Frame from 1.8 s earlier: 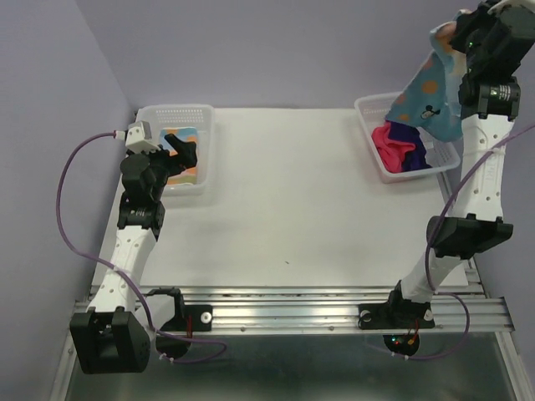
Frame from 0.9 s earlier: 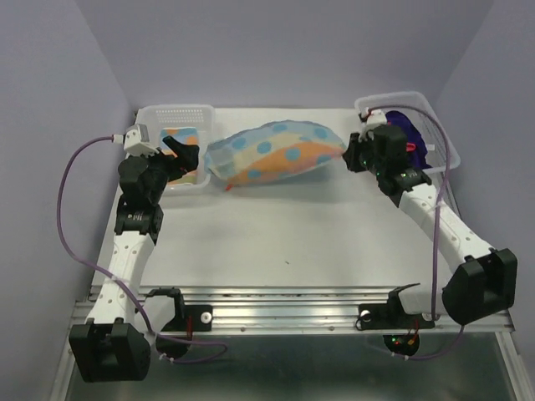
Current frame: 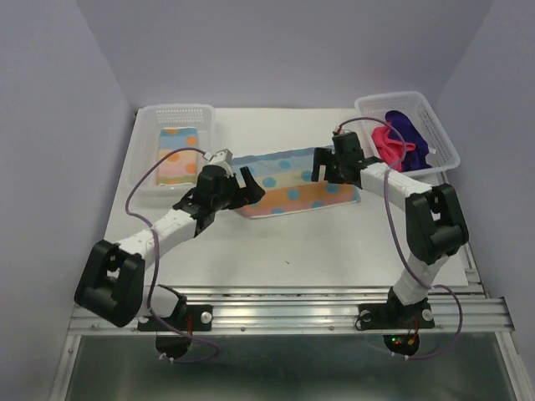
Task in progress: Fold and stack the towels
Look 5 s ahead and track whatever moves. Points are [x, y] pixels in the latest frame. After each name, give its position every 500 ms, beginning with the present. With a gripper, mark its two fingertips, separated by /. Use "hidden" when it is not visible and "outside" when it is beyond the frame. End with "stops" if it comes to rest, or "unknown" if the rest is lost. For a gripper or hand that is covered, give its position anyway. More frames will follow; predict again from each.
robot's left gripper: [241, 196]/[263, 191] [248, 189]/[271, 182] [267, 160]/[289, 157] [264, 164]/[287, 166] [281, 204]/[304, 214] [285, 246]/[308, 258] [281, 253]/[301, 265] [284, 255]/[296, 262] [288, 259]/[288, 259] [281, 261]/[281, 261] [282, 261]/[282, 261]
robot's right gripper: [314, 176]/[339, 178] [316, 188]/[340, 193] [280, 230]/[303, 231] [275, 240]/[299, 239] [328, 203]/[352, 214] [332, 210]/[357, 221] [334, 214]/[360, 224] [335, 216]/[360, 226] [336, 218]/[361, 227] [339, 223]/[361, 230] [337, 225]/[357, 231]

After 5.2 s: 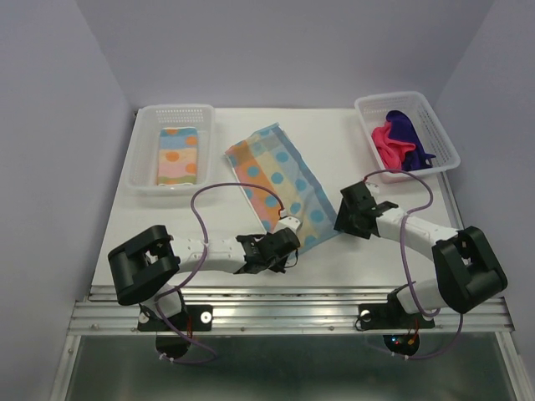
blue polka-dot Mickey towel: [284, 190] [284, 189] [282, 182] [304, 177] [318, 201] [314, 203] [301, 192] [288, 175] [289, 186] [290, 197] [291, 201]
robot's left gripper: [282, 261]/[282, 261] [283, 259]/[283, 259] [287, 227]/[287, 227] [288, 170]/[288, 170] [293, 183]/[293, 183] [288, 164]/[288, 164] [263, 124]/[263, 124] [256, 115]/[256, 115] [260, 149]/[260, 149] [261, 186]/[261, 186] [258, 202]/[258, 202]
robot's right gripper: [339, 227]/[356, 232] [344, 226]/[346, 226] [344, 196]/[344, 196] [363, 134]/[363, 134] [381, 125]/[381, 125] [373, 125]/[373, 125] [335, 118]/[335, 118] [327, 105]/[327, 105] [323, 127]/[323, 127] [330, 165]/[330, 165] [331, 187]/[331, 187]

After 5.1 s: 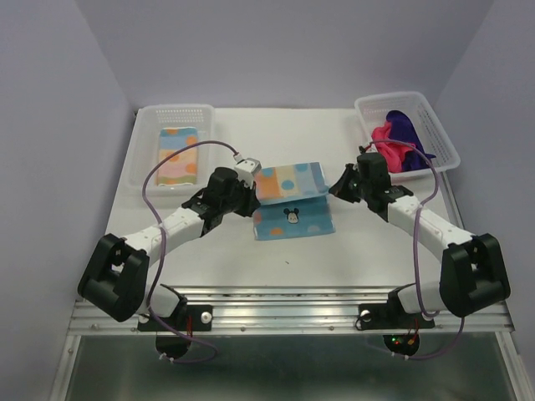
robot's left gripper: [259, 204]/[259, 204] [259, 212]/[259, 212] [259, 225]/[259, 225] [251, 231]/[269, 234] [242, 209]/[267, 209] [244, 179]/[268, 177] [237, 181]/[259, 179] [242, 179]/[255, 178] [246, 177]/[255, 177] [254, 177]/[254, 177] [255, 182]/[255, 182]
robot's right gripper: [331, 189]/[331, 189] [330, 205]/[330, 205] [329, 219]/[329, 219] [325, 221]/[336, 227] [322, 207]/[345, 215] [309, 163]/[332, 165] [313, 168]/[331, 168] [321, 168]/[328, 167] [321, 168]/[324, 168] stops

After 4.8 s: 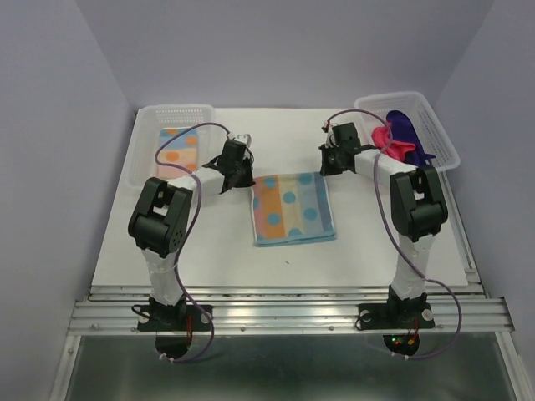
blue polka-dot Mickey towel: [292, 209] [293, 215] [294, 222] [295, 225] [295, 227] [296, 227] [296, 227] [298, 227] [292, 226] [278, 220] [273, 211]
robot's left gripper: [253, 182]/[253, 182] [254, 195]/[254, 195] [254, 214]/[254, 214] [256, 231]/[256, 231] [249, 241]/[267, 240] [243, 242]/[265, 237] [246, 239]/[266, 234] [260, 231]/[270, 228] [260, 223]/[260, 223] [246, 199]/[246, 199] [267, 174]/[267, 174]
robot's right gripper: [322, 172]/[322, 172] [326, 182]/[326, 182] [332, 196]/[332, 196] [334, 213]/[334, 213] [325, 223]/[346, 224] [329, 217]/[352, 219] [333, 217]/[356, 221] [334, 216]/[358, 220] [335, 212]/[359, 216] [336, 212]/[360, 215] [344, 210]/[370, 216]

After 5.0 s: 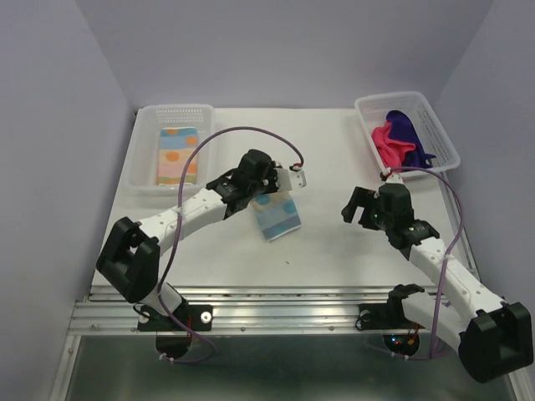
blue polka-dot Mickey towel: [275, 211] [249, 214] [190, 213] [163, 184] [165, 168] [172, 164] [175, 160] stops
robot's left gripper: [266, 174]/[266, 174] [244, 182]/[244, 182] [184, 178]/[184, 178] [160, 148]/[160, 148] [165, 125]/[165, 125] [174, 133]/[174, 133] [176, 130]/[176, 130] [176, 124]/[176, 124] [172, 109]/[178, 134] [161, 78]/[182, 103] [191, 97]/[220, 104]
robot's right gripper: [344, 210]/[369, 216] [353, 205]/[379, 213] [361, 205]/[388, 215] [367, 203]/[393, 215] [368, 199]/[395, 212] [367, 198]/[393, 211] [364, 196]/[390, 209] [362, 194]/[388, 206] [361, 192]/[387, 204] [362, 171]/[388, 183] [388, 110]/[416, 123]

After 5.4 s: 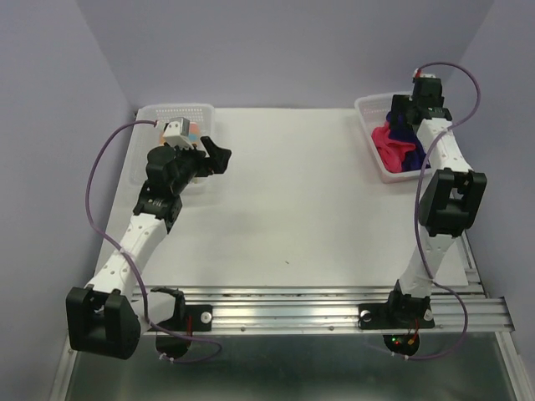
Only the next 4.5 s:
dark purple towel: [408, 142] [410, 144] [412, 145] [413, 144] [415, 143] [417, 141] [424, 129] [411, 110] [355, 99] [270, 161]
robot's left gripper: [206, 152]/[230, 151] [209, 160]/[233, 158] [207, 160]/[230, 158] [207, 161]/[230, 158] [207, 162]/[230, 159] [206, 162]/[230, 159] [206, 161]/[229, 158] [203, 159]/[228, 157] [200, 159]/[224, 155] [194, 162]/[218, 157]
robot's right gripper: [399, 125]/[428, 126] [400, 130]/[428, 129] [412, 128]/[438, 127] [422, 133]/[442, 133] [417, 135]/[426, 136] [427, 139]/[427, 139] [455, 76]/[455, 76] [443, 25]/[443, 25] outside [333, 71]/[333, 71]

